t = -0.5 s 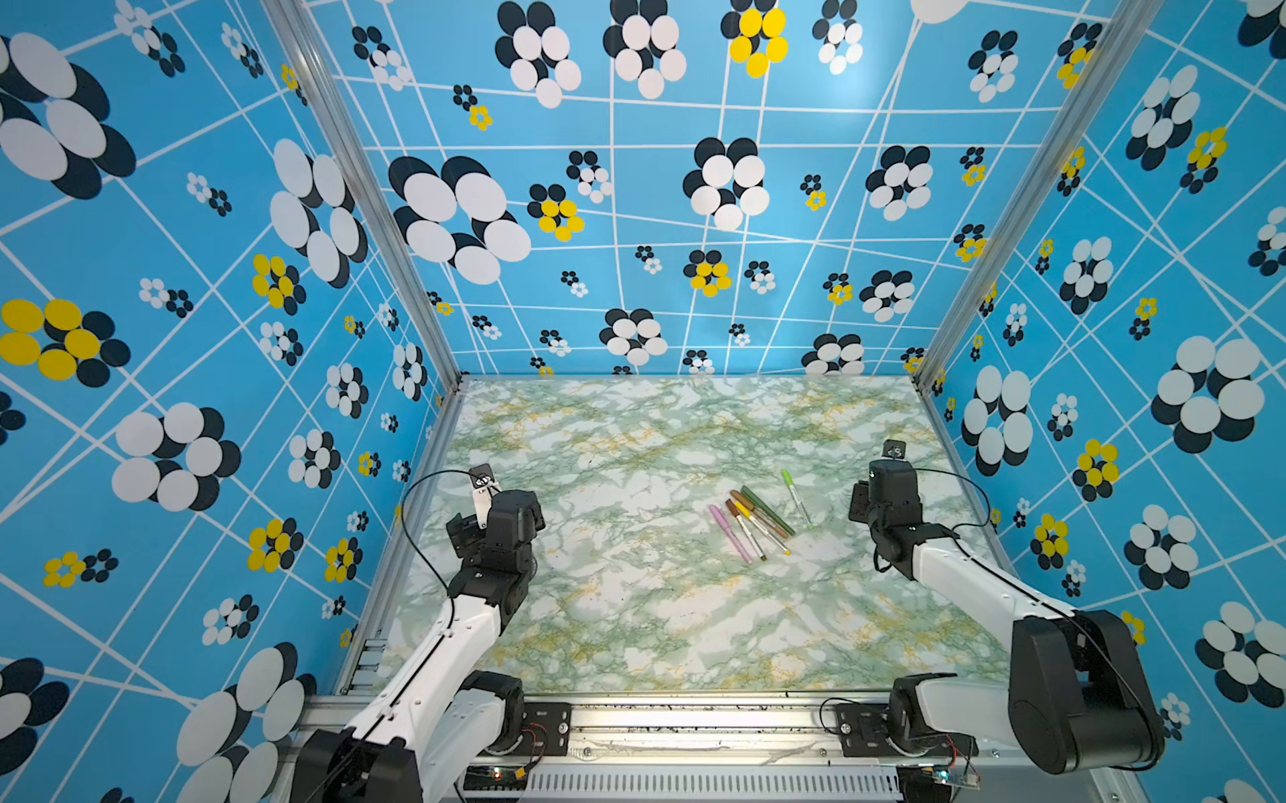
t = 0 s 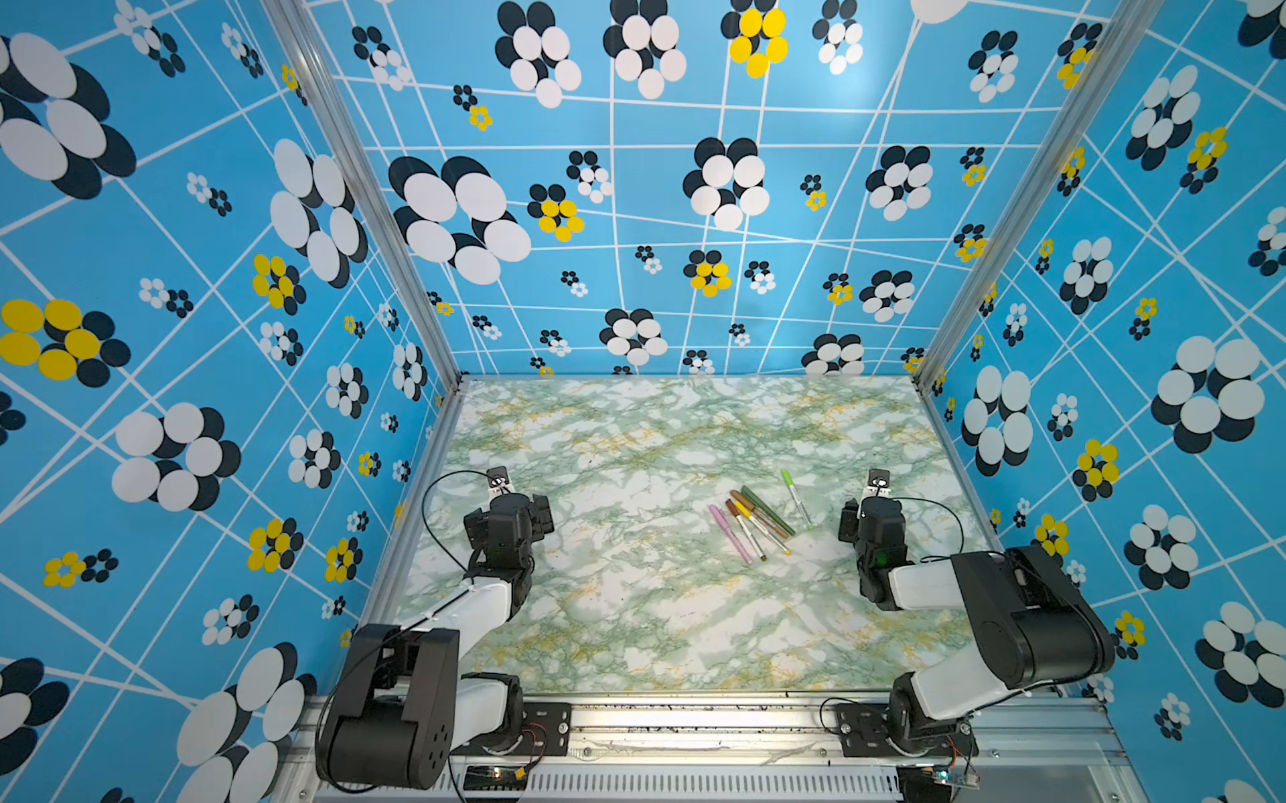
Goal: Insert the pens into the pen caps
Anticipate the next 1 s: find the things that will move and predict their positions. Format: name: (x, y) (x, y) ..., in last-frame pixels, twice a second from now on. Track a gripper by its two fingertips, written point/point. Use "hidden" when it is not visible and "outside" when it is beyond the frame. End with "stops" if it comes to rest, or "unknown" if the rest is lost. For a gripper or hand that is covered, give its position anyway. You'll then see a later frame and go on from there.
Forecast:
robot's left gripper: (485, 510)/(534, 498) (516, 483)/(562, 483) (519, 481)/(564, 482)

